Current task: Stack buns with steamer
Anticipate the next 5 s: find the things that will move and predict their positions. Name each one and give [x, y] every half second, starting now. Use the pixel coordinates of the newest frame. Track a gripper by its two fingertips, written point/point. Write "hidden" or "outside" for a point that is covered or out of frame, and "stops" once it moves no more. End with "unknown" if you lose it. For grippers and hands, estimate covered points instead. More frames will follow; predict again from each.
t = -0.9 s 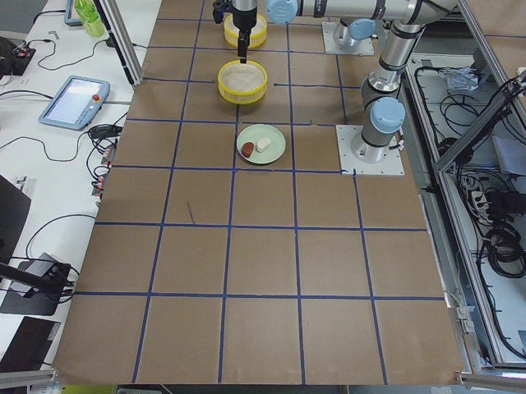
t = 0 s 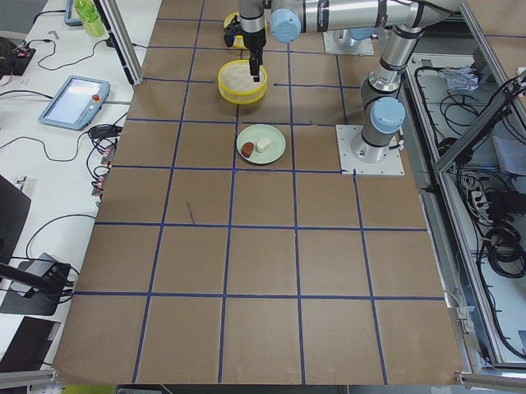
white bun: [263, 144] [263, 144] [263, 144] [263, 144] [256, 130] [243, 101] [245, 90] [248, 84] hidden hidden hidden
yellow steamer tier: [245, 30] [245, 30] [245, 30] [245, 30] [245, 30] [245, 30] [242, 14] [239, 7] [237, 27] [235, 46] [235, 61]
right gripper: [256, 81]/[256, 76] [256, 107]/[255, 101] [256, 133]/[255, 127] [260, 146]/[258, 140] [256, 132]/[255, 127] [243, 101]/[243, 97] [245, 86]/[245, 80] [247, 82]/[248, 77] [246, 106]/[247, 100] [245, 129]/[246, 123] [244, 144]/[245, 138]
left gripper: outside outside [246, 12]/[246, 8] [246, 15]/[246, 11] [246, 18]/[246, 14] [246, 17]/[246, 14] outside outside outside outside [239, 45]/[239, 41]

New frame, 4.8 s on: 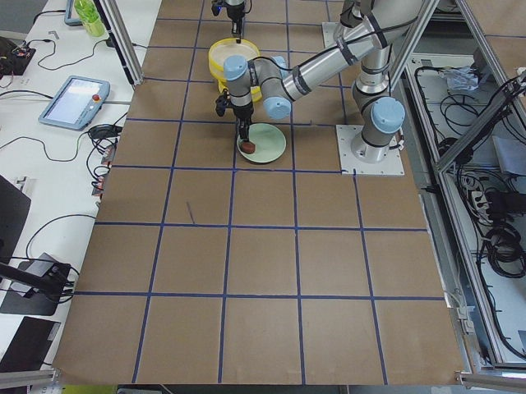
brown bun: [247, 146] [247, 144] [246, 139] [242, 112] [237, 84] [234, 62] [237, 68] [239, 73] stops
yellow steamer tier: [233, 59] [238, 65] [242, 71] stops
right gripper: [244, 144]/[245, 138] [245, 144]/[245, 138] [244, 141]/[245, 135] [240, 113]/[242, 108] [236, 85]/[238, 80] [233, 62]/[235, 57] [235, 62]/[237, 57] [238, 62]/[239, 57] [241, 63]/[242, 57] [244, 63]/[244, 58] [247, 64]/[247, 58]
left gripper: [238, 43]/[238, 39] [241, 48]/[241, 45] [244, 53]/[244, 49] outside outside outside outside outside outside outside outside

